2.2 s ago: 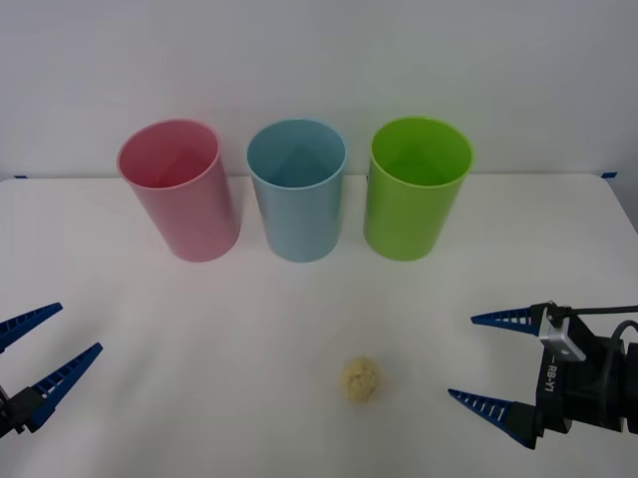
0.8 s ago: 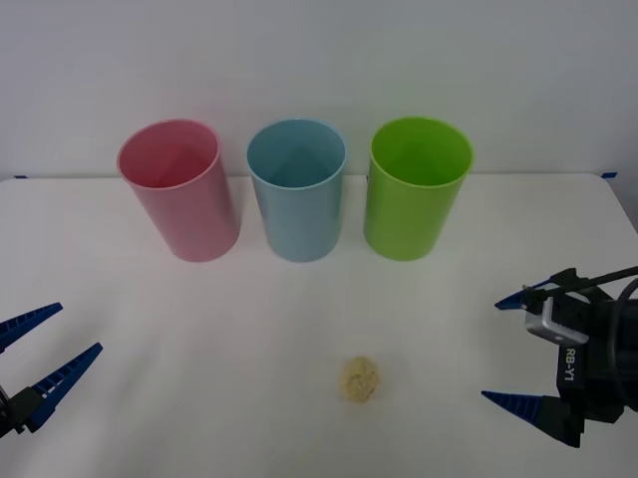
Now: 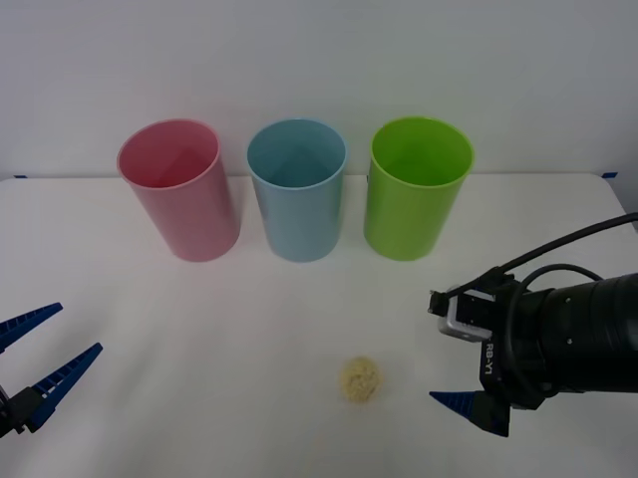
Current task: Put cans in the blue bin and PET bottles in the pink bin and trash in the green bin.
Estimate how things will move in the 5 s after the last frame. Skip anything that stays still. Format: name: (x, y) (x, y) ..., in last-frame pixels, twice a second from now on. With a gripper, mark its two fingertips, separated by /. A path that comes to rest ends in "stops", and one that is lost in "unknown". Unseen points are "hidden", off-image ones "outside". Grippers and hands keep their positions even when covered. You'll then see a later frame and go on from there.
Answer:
crumpled yellow paper ball: (360, 379) (360, 379) (360, 379) (360, 379) (360, 379) (360, 379) (360, 379) (361, 377) (364, 377) (367, 362) (378, 324)
robot's right gripper: (436, 392)/(445, 313) (419, 404)/(424, 327) (385, 407)/(391, 335) (361, 411)/(370, 343) (358, 414)/(367, 348) (355, 426)/(364, 361) (345, 414)/(356, 352) (349, 398)/(355, 362) (357, 382)/(358, 376) (355, 371)/(356, 365) (360, 338)/(362, 331)

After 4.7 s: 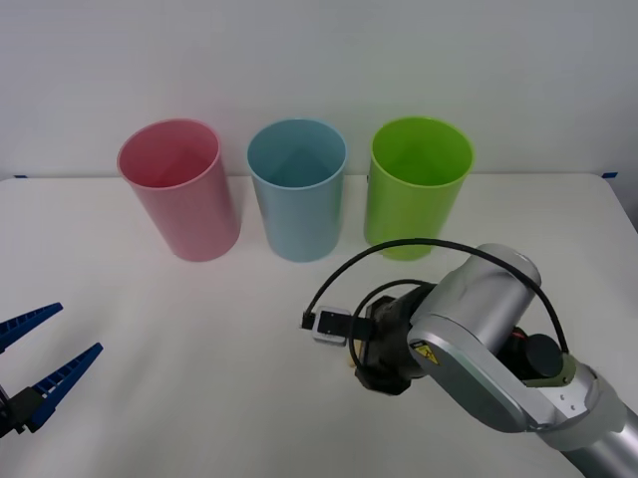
crumpled yellow paper ball: (368, 355) (383, 309) (405, 254) (428, 171) (436, 115) (441, 99) (442, 115) (437, 131) (431, 140) hidden hidden
robot's right gripper: (356, 358)/(357, 352) (365, 322)/(367, 314) (387, 259)/(390, 252) (410, 173)/(415, 166) (422, 95)/(428, 90) (430, 95)/(435, 91) (431, 109)/(437, 105) (431, 131)/(435, 127) (421, 138)/(426, 135) (408, 141)/(423, 128) (392, 155)/(434, 114)

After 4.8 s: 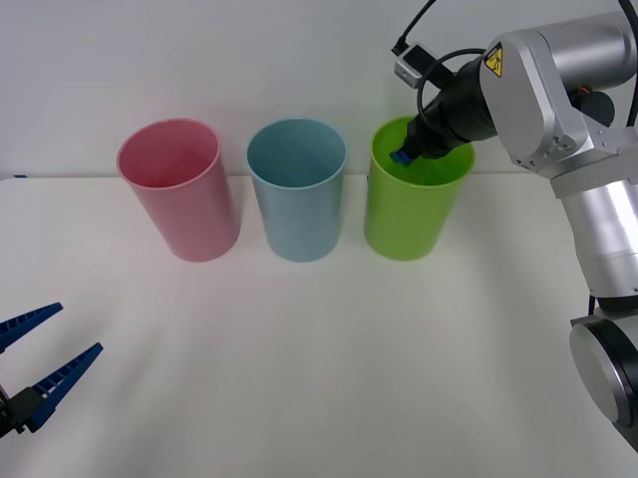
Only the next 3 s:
robot's right gripper: (395, 151)/(430, 118) (395, 131)/(440, 89) (404, 92)/(458, 43) (435, 177)/(492, 126) (465, 278)/(516, 225) (489, 336)/(539, 283) (485, 358)/(527, 303)

